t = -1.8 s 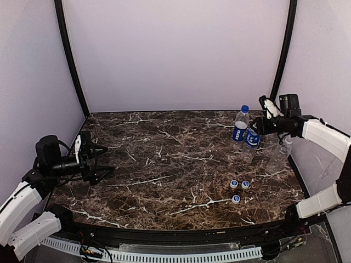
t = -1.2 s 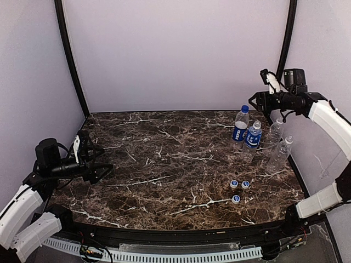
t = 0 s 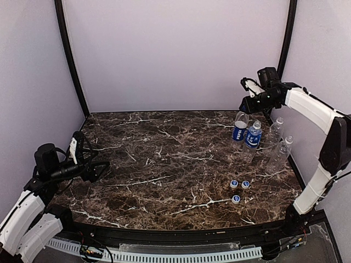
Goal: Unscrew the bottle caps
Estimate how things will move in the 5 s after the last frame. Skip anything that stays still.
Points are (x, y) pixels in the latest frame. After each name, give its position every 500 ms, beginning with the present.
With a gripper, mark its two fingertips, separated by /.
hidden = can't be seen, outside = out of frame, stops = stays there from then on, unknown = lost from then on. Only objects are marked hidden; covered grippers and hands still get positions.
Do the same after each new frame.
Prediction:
clear Pepsi bottle: (240, 129) (200, 120) (126, 152) (109, 154) (104, 153) (99, 142) (98, 143) (100, 147) (108, 164) (108, 162) (107, 154)
solid blue bottle cap: (245, 108) (210, 96) (132, 122) (117, 124) (112, 123) (117, 125) (118, 128) (121, 132) (124, 145) (123, 144) (122, 136)
robot's left gripper: (98, 152)/(109, 163) (98, 144)/(108, 158) (107, 151)/(111, 174) (111, 156)/(114, 172) (111, 157)/(113, 167) (96, 140)/(102, 150) (95, 139)/(101, 149) (96, 141)/(101, 150) (111, 166)/(113, 176) (113, 169)/(113, 177) (108, 155)/(111, 162)
robot's right gripper: (241, 109)/(245, 108) (214, 98)/(219, 97) (127, 125)/(130, 121) (109, 129)/(111, 125) (109, 134)/(116, 123) (110, 126)/(124, 119) (113, 125)/(121, 122) (116, 130)/(121, 128) (124, 149)/(124, 144) (122, 164)/(121, 136) (119, 134)/(129, 127)

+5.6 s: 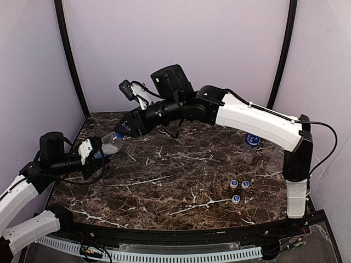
clear Pepsi bottle: (106, 150) (107, 156) (109, 174) (108, 175) (107, 158) (105, 151) (106, 151) (107, 158) (110, 177) (109, 175) (107, 160)
solid blue bottle cap: (122, 131) (122, 139) (126, 161) (126, 165) (124, 142) (122, 133) (121, 133) (124, 142) (130, 169) (129, 168) (127, 144)
robot's left gripper: (108, 154)/(110, 160) (108, 155)/(110, 160) (113, 179)/(113, 185) (112, 178)/(112, 185) (110, 160)/(112, 166) (107, 154)/(110, 159) (107, 154)/(110, 160) (108, 155)/(110, 161) (112, 180)/(112, 187) (111, 180)/(111, 187) (108, 159)/(110, 164)
robot's right gripper: (115, 130)/(126, 124) (119, 134)/(123, 131) (128, 169)/(125, 160) (135, 176)/(127, 156) (118, 132)/(128, 112) (116, 144)/(126, 136) (119, 137)/(125, 133) (121, 140)/(124, 136) (135, 175)/(131, 166) (145, 183)/(131, 153) (119, 131)/(130, 117)

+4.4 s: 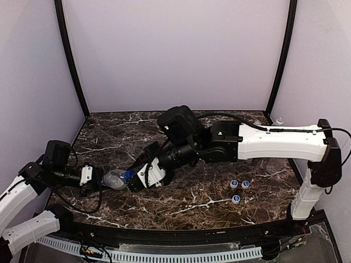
clear Pepsi bottle: (110, 180) (108, 162) (106, 153) (110, 166) (111, 178) (110, 174) (108, 159) (107, 155) (107, 156) (110, 167) (111, 178)
solid blue bottle cap: (129, 176) (127, 147) (125, 136) (129, 152) (131, 170) (129, 164) (126, 141) (124, 137) (125, 138) (129, 153) (134, 169)
robot's left gripper: (112, 181)/(111, 188) (110, 165)/(111, 171) (107, 156)/(110, 161) (109, 160)/(111, 165) (113, 182)/(113, 188) (112, 183)/(112, 189) (108, 158)/(110, 163) (107, 156)/(109, 161) (107, 156)/(109, 161) (108, 157)/(110, 162) (114, 180)/(114, 186)
robot's right gripper: (137, 180)/(130, 168) (120, 141)/(128, 116) (119, 140)/(127, 135) (125, 145)/(128, 141) (134, 179)/(131, 169) (145, 180)/(135, 147) (121, 127)/(132, 118) (117, 139)/(125, 135) (117, 136)/(125, 132) (120, 137)/(124, 134) (134, 175)/(130, 166)

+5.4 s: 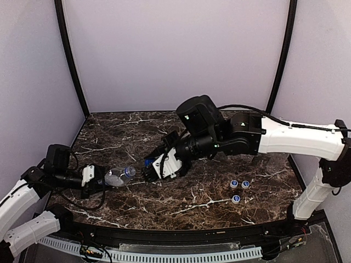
clear Pepsi bottle: (111, 179) (108, 154) (108, 154) (108, 155) (108, 156) (108, 156) (109, 157) (110, 157) (112, 161) (172, 150) (224, 153)
solid blue bottle cap: (149, 163) (215, 164) (216, 191) stops
robot's left gripper: (111, 182)/(112, 188) (109, 159)/(111, 163) (109, 159)/(111, 164) (109, 160)/(111, 165) (112, 162)/(113, 167) (112, 162)/(113, 168) (112, 163)/(113, 168) (112, 163)/(113, 168) (112, 157)/(114, 175) (105, 153)/(113, 172) (92, 151)/(106, 161)
robot's right gripper: (151, 166)/(147, 158) (211, 162)/(217, 159) (216, 191)/(221, 189) (208, 191)/(224, 185) (139, 141)/(147, 124) (107, 140)/(110, 128) (108, 136)/(110, 128) (109, 137)/(112, 129) (111, 137)/(113, 131) (184, 124)/(190, 120) (224, 130)/(230, 128)

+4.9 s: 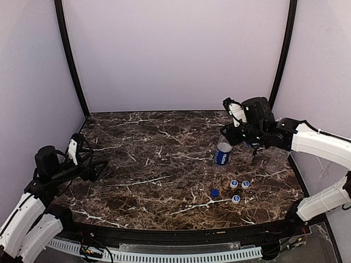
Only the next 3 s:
clear Pepsi bottle: (223, 153) (232, 153) stops
robot's left gripper: (93, 151)/(107, 162) (92, 153)/(106, 162) (92, 153)/(106, 162) (91, 153)/(106, 162) (85, 151)/(100, 158) (78, 149)/(94, 155) (76, 148)/(92, 154)
robot's right gripper: (222, 131)/(228, 128) (233, 130)/(239, 128) (230, 133)/(242, 129) (224, 128)/(244, 120) (266, 114)/(288, 117) (269, 141)/(290, 145) (269, 144)/(289, 147)

